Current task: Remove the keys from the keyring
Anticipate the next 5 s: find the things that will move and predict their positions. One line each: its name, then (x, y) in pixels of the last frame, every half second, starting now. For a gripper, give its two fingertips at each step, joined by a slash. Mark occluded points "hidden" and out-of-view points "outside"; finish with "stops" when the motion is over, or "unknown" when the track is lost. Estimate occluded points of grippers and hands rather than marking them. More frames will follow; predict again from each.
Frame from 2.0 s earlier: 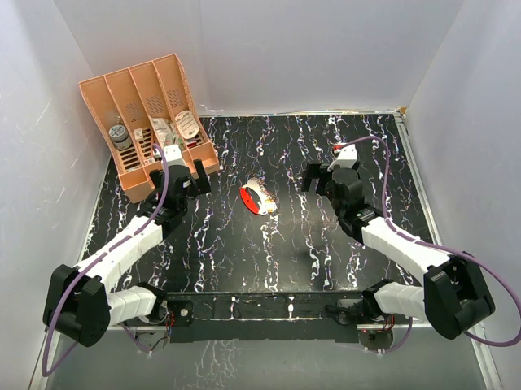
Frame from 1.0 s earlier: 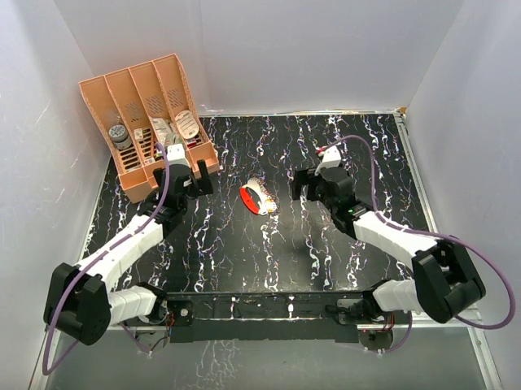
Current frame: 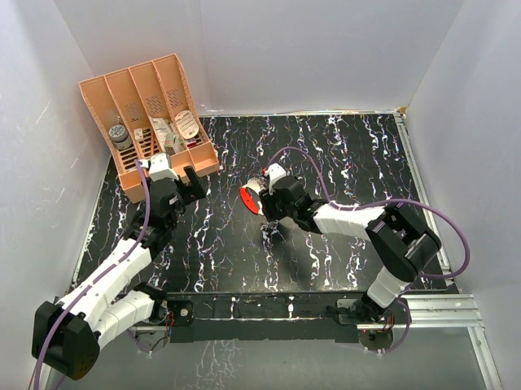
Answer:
robot's right gripper: (263, 210)/(272, 205) (262, 209)/(269, 205) (263, 208)/(272, 203) (261, 207)/(271, 202) (264, 202)/(265, 202) (258, 206)/(268, 201) (256, 209)/(266, 204) (255, 216)/(264, 210) (252, 208)/(262, 201) (251, 212)/(260, 204) (253, 215)/(261, 209)

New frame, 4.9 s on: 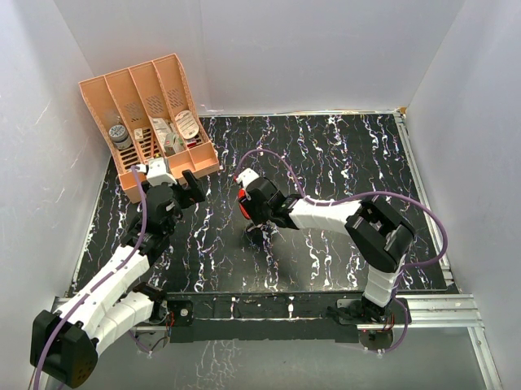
robot's right gripper: (253, 215)/(261, 208) (256, 219)/(262, 214) (259, 213)/(260, 213) (252, 196)/(253, 195) (263, 214)/(271, 208) (262, 217)/(268, 212) (263, 223)/(268, 219) (262, 223)/(267, 218) (259, 218)/(265, 213) (261, 218)/(264, 215) (259, 211)/(260, 210)

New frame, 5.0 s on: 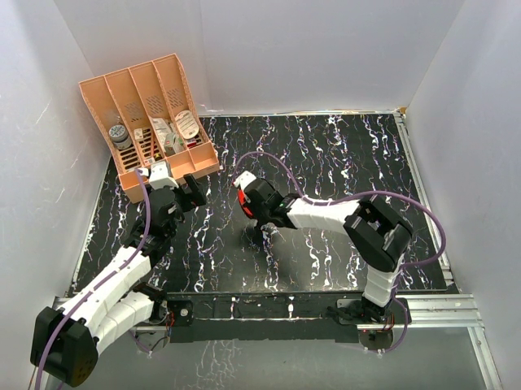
metal keyring with red handle: (253, 201) (242, 192) (247, 168) (243, 166) (251, 164) (245, 161) (238, 161) (217, 154) (210, 144) (213, 143) (217, 145)
key with yellow tag: hidden hidden (240, 138) (241, 137) (239, 136) (236, 136) (237, 136) (226, 144) (225, 148) (227, 156) (228, 160)
robot's left gripper: (174, 190)/(200, 183) (178, 174)/(202, 171) (198, 157)/(218, 159) (224, 153)/(242, 171) (230, 156)/(247, 175) (236, 155)/(250, 168) (241, 156)/(243, 158) (225, 152)/(227, 153) (207, 145)/(210, 147) (213, 142)/(215, 144) (218, 147)/(220, 149)
robot's right gripper: (259, 213)/(260, 212) (239, 161)/(241, 160) (237, 142)/(238, 141) (239, 137)/(240, 136) (237, 137)/(239, 136) (234, 139)/(235, 138) (234, 139)/(235, 138) (249, 139)/(250, 138) (248, 140)/(263, 130) (237, 179)/(256, 159) (232, 172)/(249, 147)

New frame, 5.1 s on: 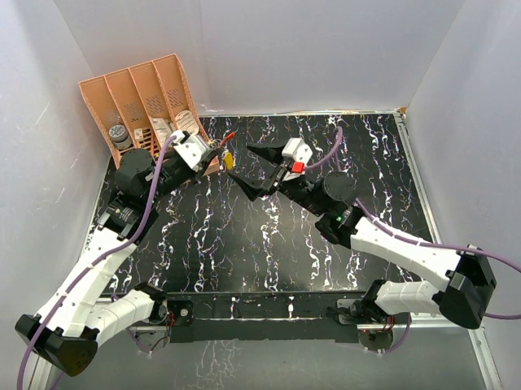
metal keyring with red handle: (217, 145) (217, 145) (216, 145) (215, 147) (215, 147) (218, 148) (219, 149) (220, 150) (222, 151) (224, 151) (249, 164)
key with yellow tag: (229, 160) (227, 160) (227, 160) (223, 162) (225, 161) (236, 156) (241, 155) (246, 154) (247, 150) (248, 148) (259, 144)
robot's right gripper: (228, 171)/(246, 146) (214, 168)/(225, 150) (211, 161)/(218, 151) (209, 165)/(219, 151) (211, 164)/(216, 156) (224, 157)/(230, 150) (233, 157)/(239, 149) (235, 153)/(241, 145) (236, 146)/(242, 139) (236, 146)/(243, 138) (251, 133)/(258, 126)

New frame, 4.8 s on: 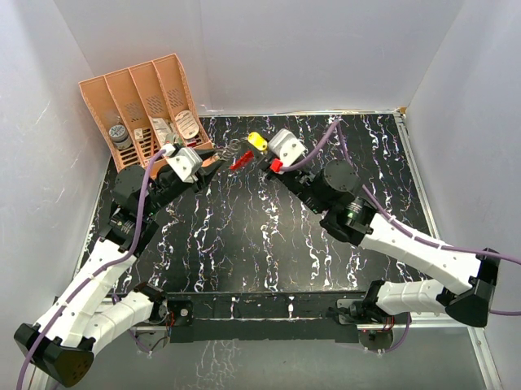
metal keyring with red handle: (235, 154) (277, 183) (283, 180) (287, 177) (289, 175) (290, 175) (290, 175) (290, 175) hidden hidden hidden
key with yellow tag: (257, 141) (261, 149) (259, 165) (258, 173) stops
robot's left gripper: (218, 149)/(225, 157) (209, 135)/(217, 142) (215, 127)/(222, 132) (204, 139)/(213, 143) (191, 145)/(202, 147) (198, 157)/(206, 159) stops
robot's right gripper: (245, 138)/(252, 131) (254, 129)/(257, 126) (258, 127)/(259, 126) (255, 148)/(289, 131) (279, 135)/(291, 131) (262, 165)/(266, 163) (256, 170)/(266, 168) (260, 174)/(270, 173) (263, 176)/(273, 175) (263, 169)/(272, 169) (269, 163)/(270, 163)

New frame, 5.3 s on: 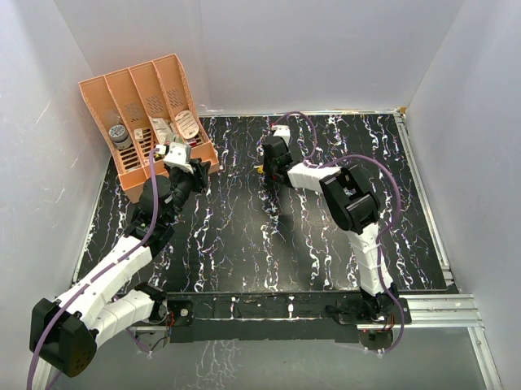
metal keyring with red handle: hidden (274, 174) (246, 172) hidden hidden (258, 185) (245, 193) (247, 193) (252, 187) (250, 191) (248, 193)
key with yellow tag: (260, 169) (255, 171) hidden hidden hidden (259, 167) (256, 175) (256, 175) stops
robot's left gripper: (201, 159)/(209, 160) (202, 158)/(210, 160) (203, 149)/(208, 150) (227, 144)/(233, 147) (239, 148)/(244, 152) (234, 146)/(239, 151) (242, 156)/(246, 163) (237, 165)/(241, 172) (236, 164)/(239, 168) (239, 166)/(242, 171) (241, 166)/(244, 171)
robot's right gripper: (269, 163)/(270, 163) (260, 163)/(261, 162) (252, 159)/(254, 158) (269, 151)/(271, 150) (266, 151)/(268, 150) (257, 157)/(258, 156) (251, 163)/(252, 161) stops

